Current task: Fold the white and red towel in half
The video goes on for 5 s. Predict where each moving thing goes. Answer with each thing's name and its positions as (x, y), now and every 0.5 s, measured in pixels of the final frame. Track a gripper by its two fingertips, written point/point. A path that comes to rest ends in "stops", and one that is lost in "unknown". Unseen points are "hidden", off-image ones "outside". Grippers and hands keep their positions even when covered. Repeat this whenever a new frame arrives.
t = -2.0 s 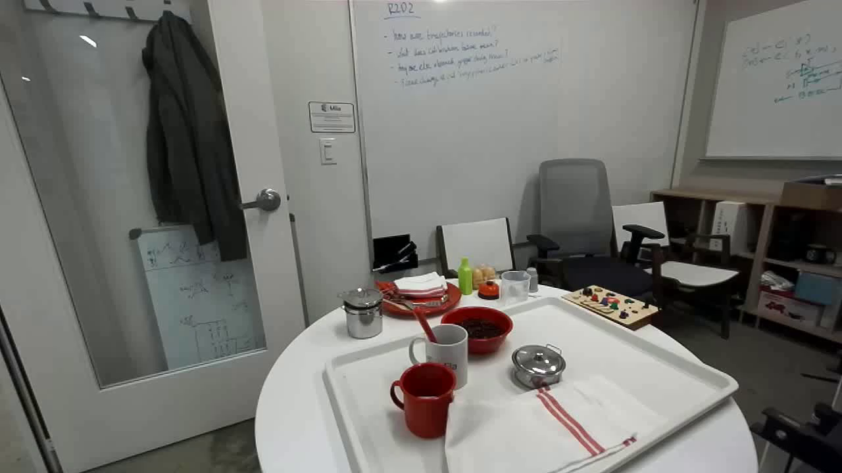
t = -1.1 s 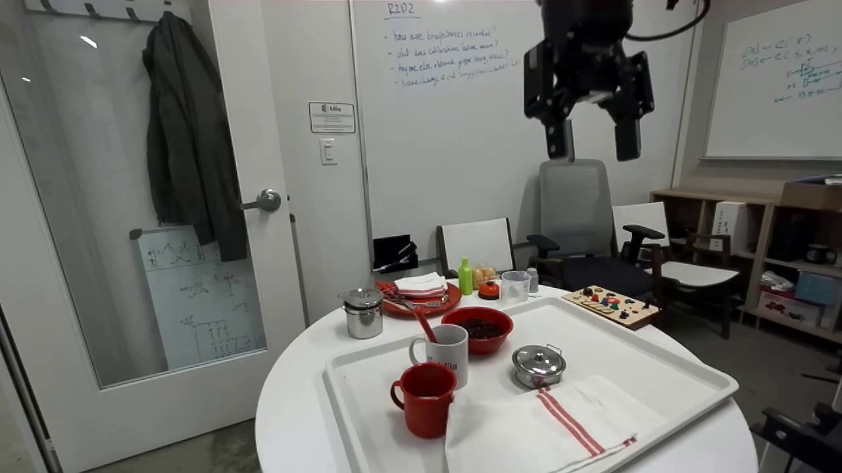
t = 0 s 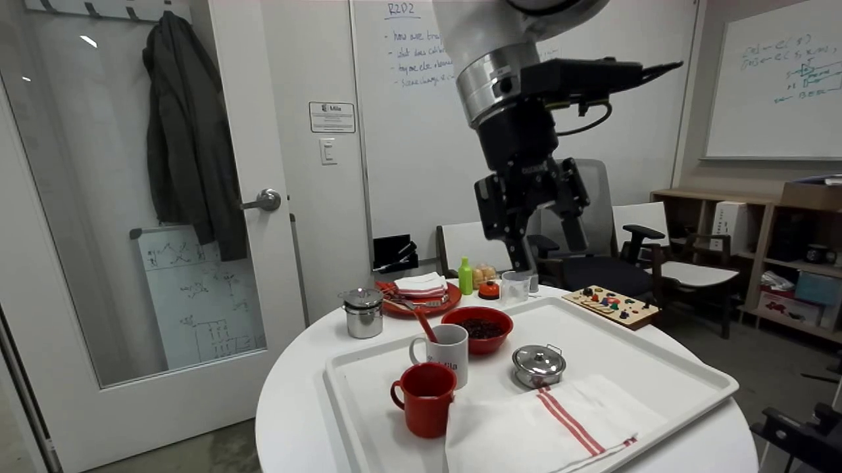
gripper: (578, 253)/(530, 277) (514, 315)/(468, 346) (510, 320)/(462, 351) (512, 383)/(459, 418) (520, 407)/(466, 444) (515, 417)/(461, 453) (490, 426)/(436, 461) (486, 445)/outside (475, 464)/outside (465, 469)/(461, 472) (466, 469)/(459, 472)

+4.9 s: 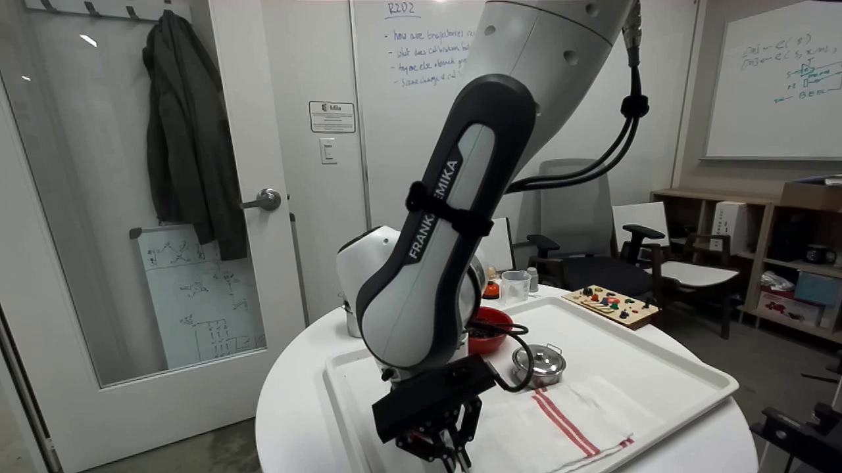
white towel with red stripes: (541, 430) (541, 428) (545, 428) (558, 427) (568, 426) (571, 424) stops
gripper: (466, 469)/(459, 472) (467, 460)/(460, 463) (478, 446)/(472, 448) (520, 437)/(514, 439) (555, 430)/(548, 432) (572, 420)/(565, 422) (598, 408)/(591, 409) (605, 401)/(599, 402) (617, 396)/(584, 403) (618, 394)/(560, 407) (584, 411)/(527, 429)

